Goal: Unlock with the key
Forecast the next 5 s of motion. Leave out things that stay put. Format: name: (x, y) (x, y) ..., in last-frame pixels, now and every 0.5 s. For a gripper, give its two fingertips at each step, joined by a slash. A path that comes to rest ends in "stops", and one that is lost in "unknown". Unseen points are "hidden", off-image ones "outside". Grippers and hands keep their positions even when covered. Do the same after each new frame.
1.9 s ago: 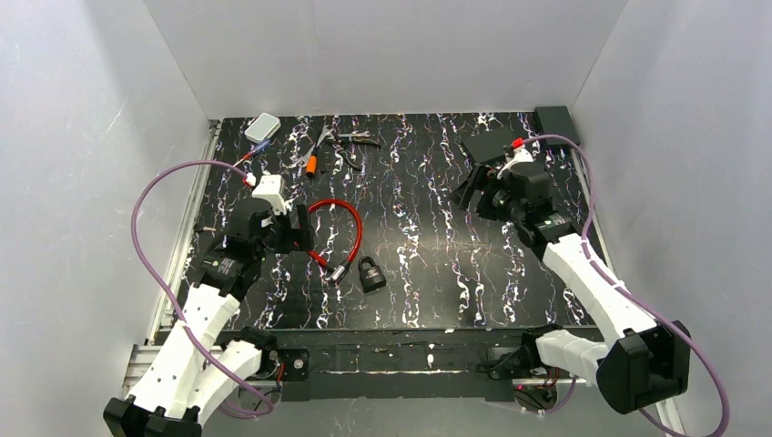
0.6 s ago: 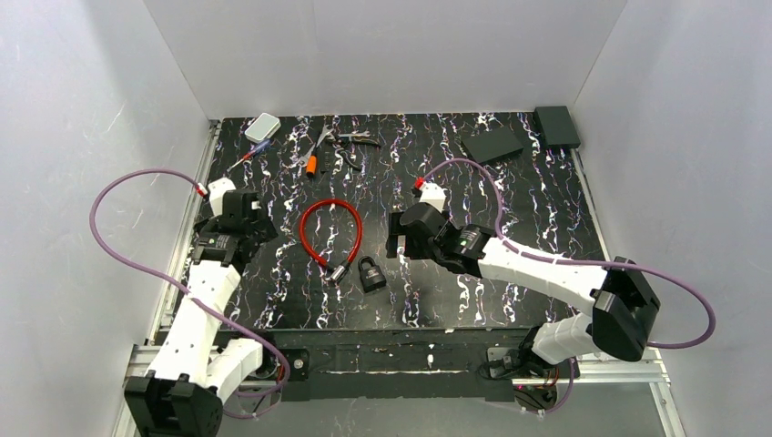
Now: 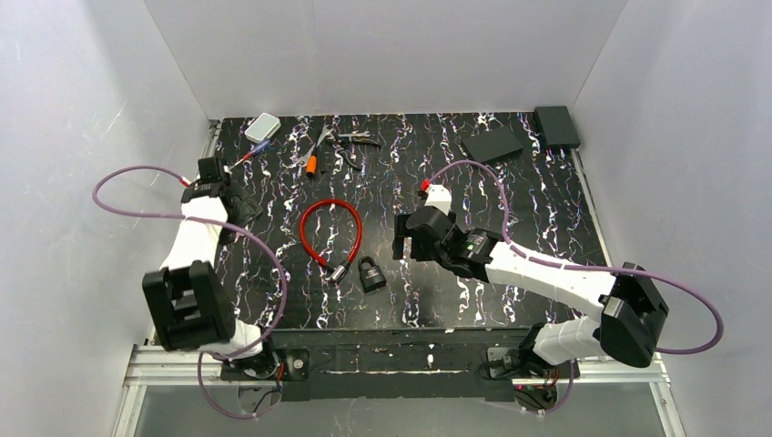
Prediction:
small silver key: hidden hidden hidden hidden hidden hidden hidden (369, 245) (380, 256) (386, 267) (387, 274)
left gripper: (249, 203)/(255, 218) (250, 207)/(251, 224) (251, 211)/(247, 230) (253, 214)/(248, 231) (254, 218)/(249, 230) (276, 226)/(271, 234) (315, 236)/(310, 243) (354, 247)/(350, 251) (376, 265)/(372, 269) (383, 277)/(379, 280) (385, 280)/(381, 283)
right gripper: (397, 241)/(397, 258) (399, 243)/(399, 261) (400, 245)/(402, 263) (401, 246)/(402, 264) (403, 247)/(405, 266) (410, 245)/(407, 268) (417, 241)/(408, 270) (425, 238)/(409, 272) (415, 243)/(404, 286) (397, 253)/(395, 292) (389, 263)/(389, 289)

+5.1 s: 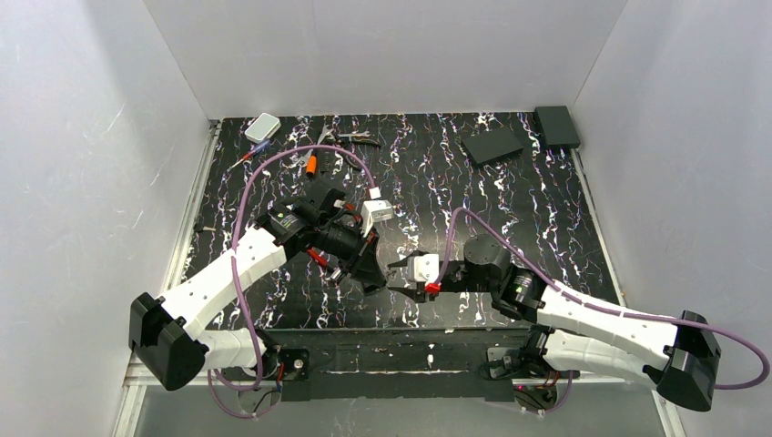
left gripper: (385, 280)/(381, 284) (383, 276)/(380, 285) (372, 251)/(376, 283) (372, 261)/(366, 273) (374, 263)/(369, 272) (376, 266)/(372, 272) (375, 266)/(373, 269) (376, 267)/(373, 270) (376, 270)/(372, 274) (376, 277)/(372, 280) (375, 281)/(371, 283)
right gripper: (387, 266)/(387, 287) (389, 271)/(389, 276) (393, 264)/(392, 268) (387, 262)/(387, 266) (379, 268)/(380, 272) (378, 268)/(379, 272) (376, 268)/(378, 272) (383, 261)/(379, 268) (392, 249)/(380, 263) (381, 253)/(374, 265) (379, 264)/(376, 276)

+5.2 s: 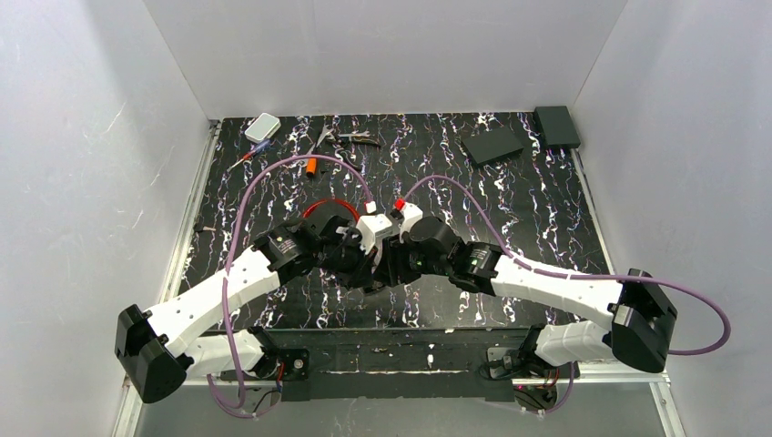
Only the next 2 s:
right gripper: (379, 269)/(376, 281) (389, 271)/(383, 285) (400, 273)/(390, 291) (395, 280)/(390, 304) (390, 284)/(386, 305)

